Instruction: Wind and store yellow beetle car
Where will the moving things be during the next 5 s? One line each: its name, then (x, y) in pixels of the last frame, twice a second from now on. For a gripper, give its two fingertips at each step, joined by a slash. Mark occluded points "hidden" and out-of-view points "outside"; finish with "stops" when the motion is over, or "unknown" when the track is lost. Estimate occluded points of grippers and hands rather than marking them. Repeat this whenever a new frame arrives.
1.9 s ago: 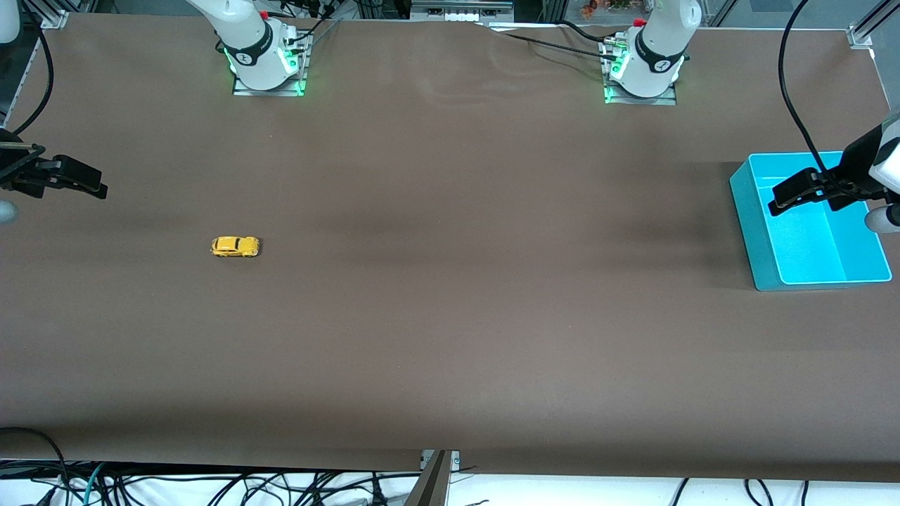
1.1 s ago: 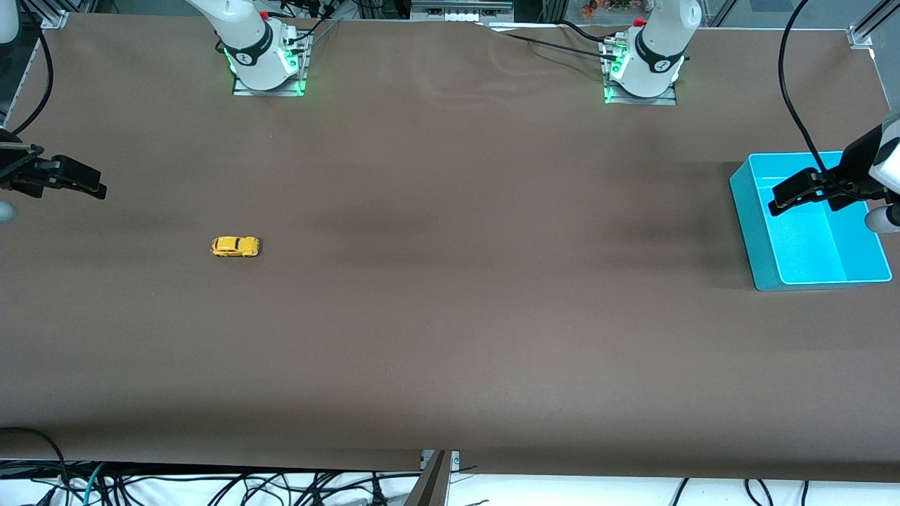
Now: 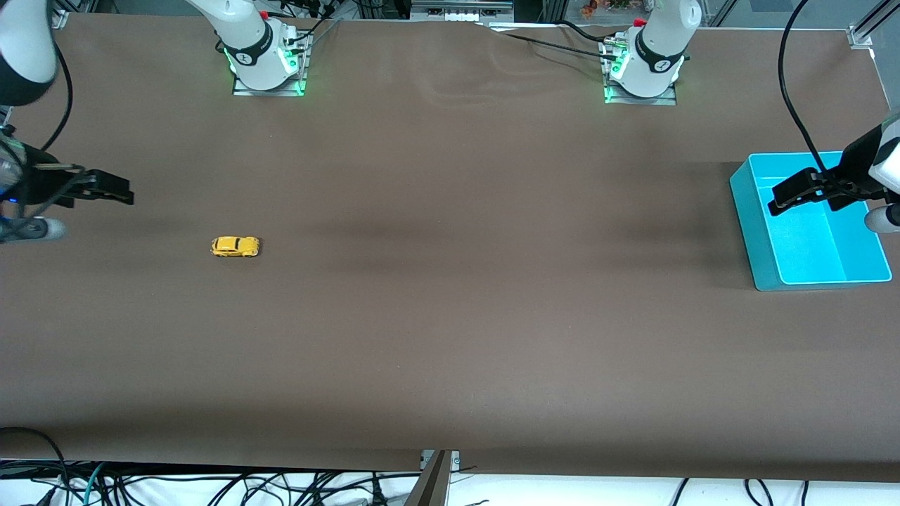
yellow beetle toy car: (236, 246) (236, 246) (236, 246) (236, 246) (236, 246) (236, 246) (236, 246) (239, 246) (225, 246) (207, 246) (188, 246)
robot's right gripper: (76, 202)/(130, 199) (140, 236)/(180, 210) (186, 270)/(206, 234) (210, 266)/(222, 230) (218, 257)/(227, 223) (221, 254)/(226, 228) (223, 254)/(227, 233) (226, 251)/(228, 238) (220, 252)/(223, 238) (182, 252)/(185, 238) (161, 252)/(164, 238)

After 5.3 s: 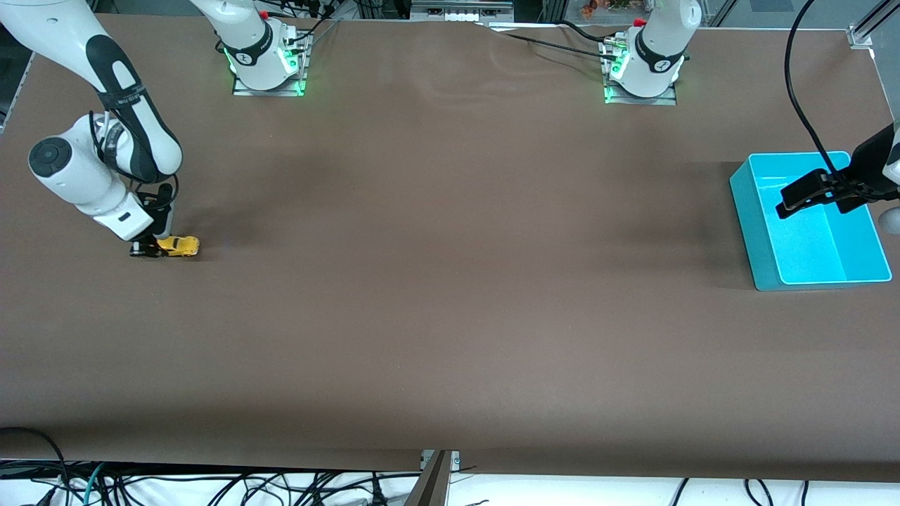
yellow beetle toy car: (176, 246) (253, 239) (428, 219) (592, 198) (672, 187) (707, 183) stops
robot's left gripper: (781, 213)/(837, 207) (781, 213)/(837, 207) (781, 213)/(837, 207) (782, 213)/(837, 207) (780, 213)/(836, 207) (779, 213)/(834, 207) (794, 202)/(840, 180) (784, 186)/(819, 155) (732, 191)/(745, 158) (717, 194)/(719, 161) (715, 198)/(712, 166)
robot's right gripper: (164, 255)/(167, 238) (147, 285)/(151, 246) (123, 286)/(134, 244) (92, 277)/(124, 238) (85, 257)/(132, 234) (89, 234)/(138, 222) (72, 220)/(124, 209) (17, 204)/(79, 196) (34, 188)/(97, 181) stops

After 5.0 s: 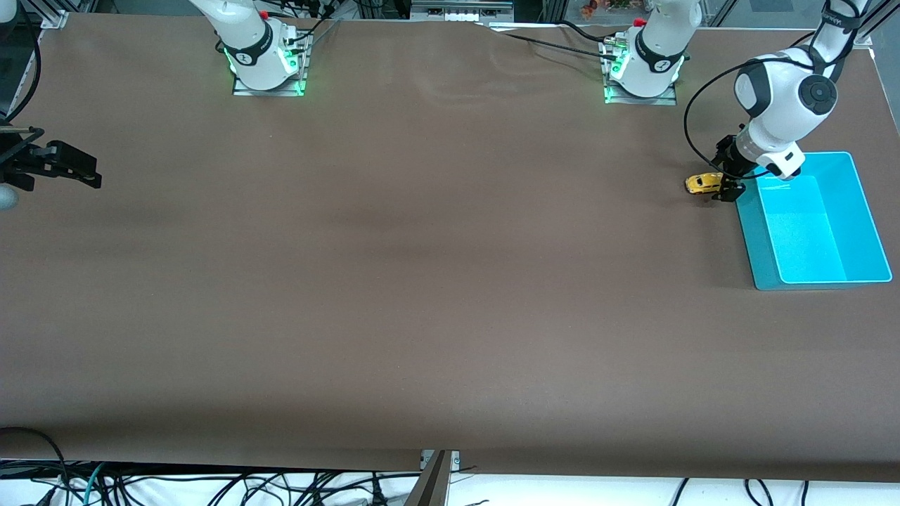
yellow beetle toy car: (707, 183) (708, 187) (728, 187) (769, 181) (817, 176) (820, 184) (794, 184) (787, 185) (781, 186) stops
robot's left gripper: (715, 198)/(712, 166) (704, 203)/(701, 175) (720, 202)/(718, 186) (767, 195)/(765, 176) (820, 187)/(819, 167) (819, 198)/(817, 181) (787, 196)/(785, 179) (767, 205)/(763, 188) (766, 204)/(761, 188) (779, 196)/(774, 176) (800, 215)/(795, 181)

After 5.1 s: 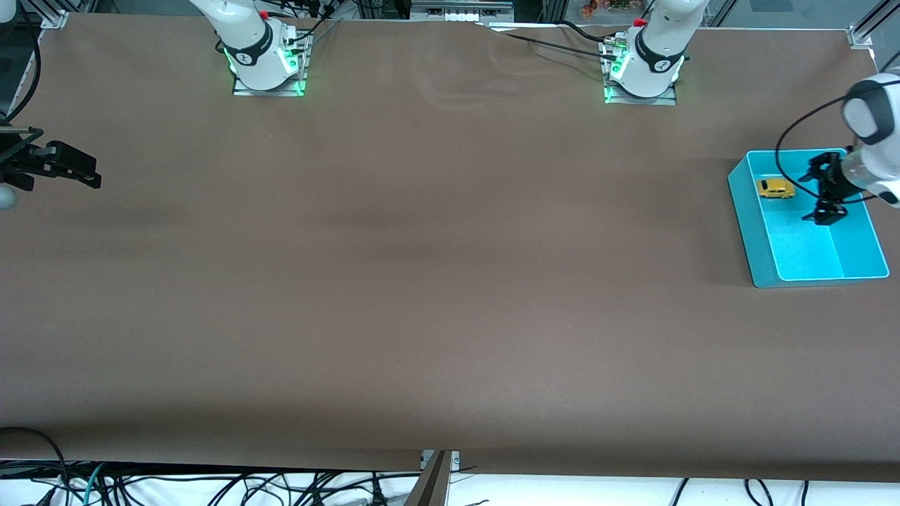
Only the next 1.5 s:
robot's left gripper: (806, 217)/(802, 182) (838, 249)/(839, 207) (829, 252)/(850, 211) (799, 195)/(853, 176)

